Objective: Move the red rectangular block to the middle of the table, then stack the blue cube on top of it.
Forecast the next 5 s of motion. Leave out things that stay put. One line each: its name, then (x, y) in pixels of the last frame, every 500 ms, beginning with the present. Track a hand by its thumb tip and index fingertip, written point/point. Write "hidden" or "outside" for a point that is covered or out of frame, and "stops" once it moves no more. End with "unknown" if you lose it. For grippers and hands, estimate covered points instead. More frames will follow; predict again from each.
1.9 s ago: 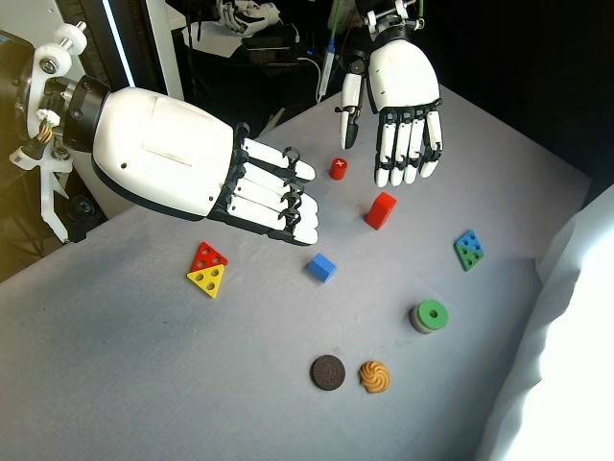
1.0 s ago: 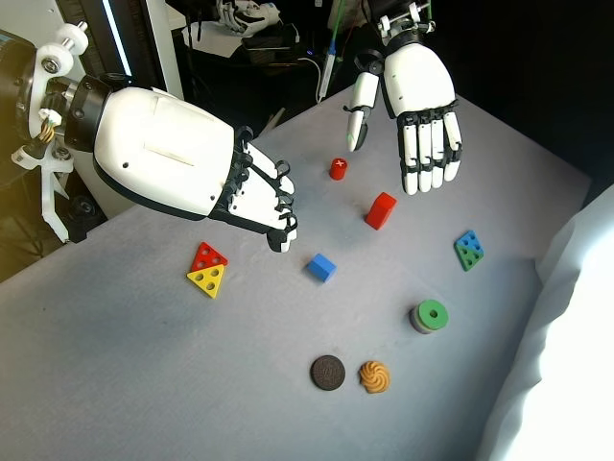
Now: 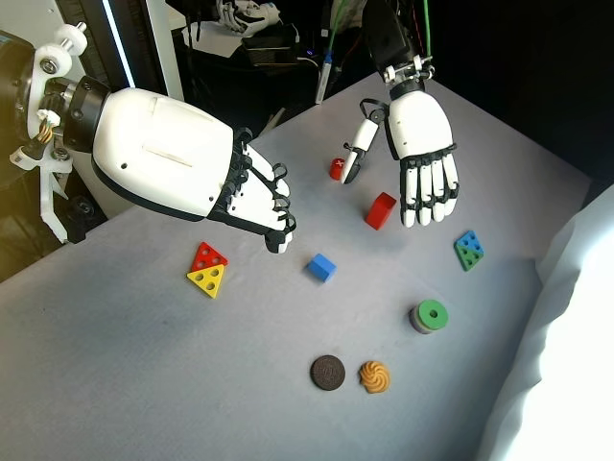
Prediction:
red rectangular block: (381, 210) (381, 210) (381, 210) (381, 210) (381, 210) (381, 210) (380, 210) (379, 210) (378, 207) (377, 210) (365, 218)
right robot hand: (344, 181)/(409, 225) (353, 191)/(403, 229) (358, 199)/(405, 233) (362, 204)/(405, 236) (362, 205)/(402, 236) (363, 206)/(397, 236) (364, 206)/(394, 235) (365, 205)/(390, 232) (367, 204)/(384, 224) (367, 206)/(384, 228) (354, 214)/(372, 237)

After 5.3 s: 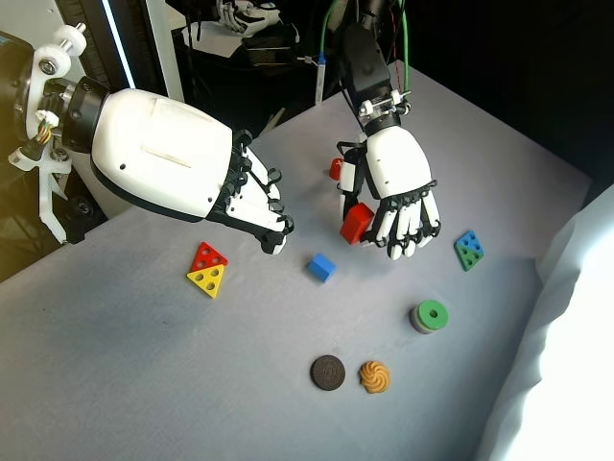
red rectangular block: (357, 223) (352, 226) (351, 230) (348, 232) stops
left robot hand: (239, 183)/(276, 195) (239, 183)/(274, 195) (238, 184)/(273, 196) (237, 185)/(273, 197) (238, 184)/(273, 195) (236, 185)/(272, 197) (233, 188)/(272, 201) (225, 212)/(274, 220) (213, 242)/(274, 246) (258, 253)/(316, 268) (295, 257)/(352, 274)
right robot hand: (346, 219)/(365, 243) (341, 222)/(360, 245) (340, 226)/(359, 249) (338, 228)/(357, 250) (336, 228)/(358, 252) (332, 231)/(370, 259) (340, 230)/(390, 259) (361, 217)/(411, 246) (374, 204)/(424, 232) (383, 184)/(433, 211) (388, 172)/(437, 198)

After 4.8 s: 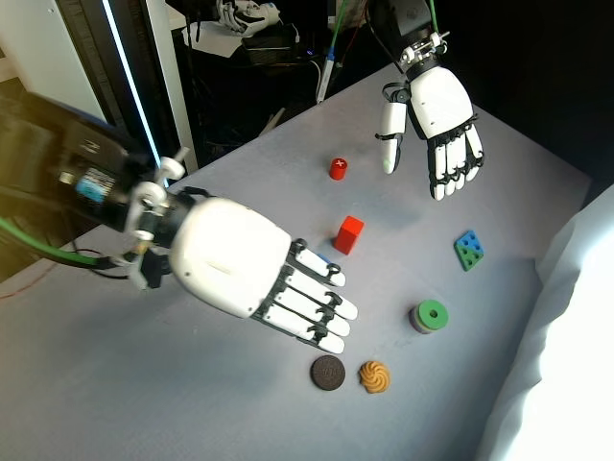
left robot hand: (285, 259)/(342, 281) (311, 255)/(366, 263) (311, 262)/(361, 271) (313, 264)/(361, 272) (313, 264)/(351, 271) (310, 265)/(341, 272) (309, 266)/(335, 273) (309, 266)/(334, 271) (315, 260)/(340, 266) (326, 251)/(353, 259) (345, 213)/(374, 218)

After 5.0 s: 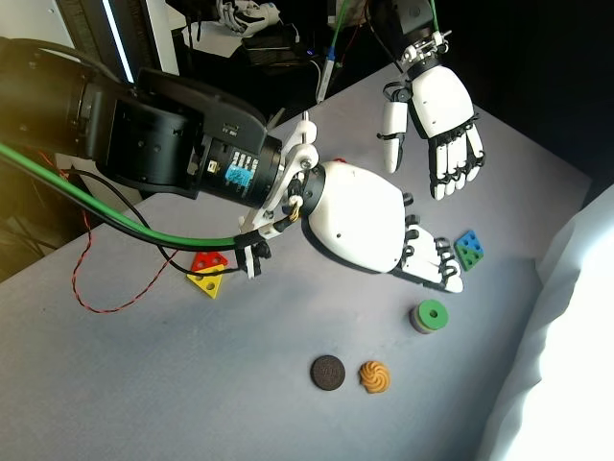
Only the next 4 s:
left robot hand: (345, 213)/(374, 218) (347, 200)/(375, 203) (344, 208)/(371, 210) (345, 215)/(372, 216) (342, 217)/(368, 218) (342, 219)/(368, 220) (341, 219)/(378, 218) (353, 201)/(414, 199) (321, 243)/(396, 247)

